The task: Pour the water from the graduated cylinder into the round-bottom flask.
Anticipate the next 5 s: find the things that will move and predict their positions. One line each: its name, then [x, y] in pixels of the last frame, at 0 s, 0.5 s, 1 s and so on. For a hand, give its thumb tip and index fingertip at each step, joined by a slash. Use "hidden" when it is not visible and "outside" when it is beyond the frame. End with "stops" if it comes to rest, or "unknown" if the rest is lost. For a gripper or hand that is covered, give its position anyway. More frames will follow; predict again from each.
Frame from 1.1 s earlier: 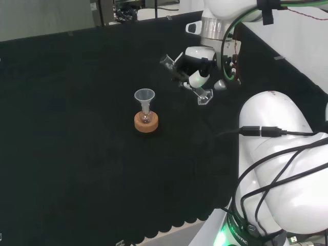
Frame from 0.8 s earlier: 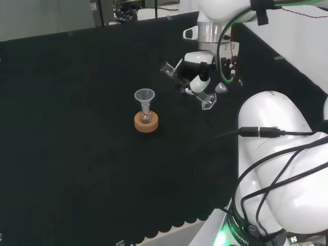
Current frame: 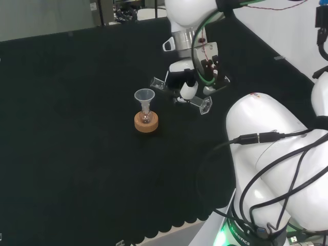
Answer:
clear graduated cylinder: [180, 94] [183, 91] [184, 90] [184, 89] [183, 88] [181, 89] [180, 89] [179, 88] stops
five-fingered robot hand: [186, 98]/[175, 99] [187, 94]/[177, 96] [187, 93]/[178, 96] [186, 92]/[177, 96] [185, 92]/[177, 95] [182, 92]/[174, 96] [180, 92]/[173, 96] [178, 91]/[172, 95] stops

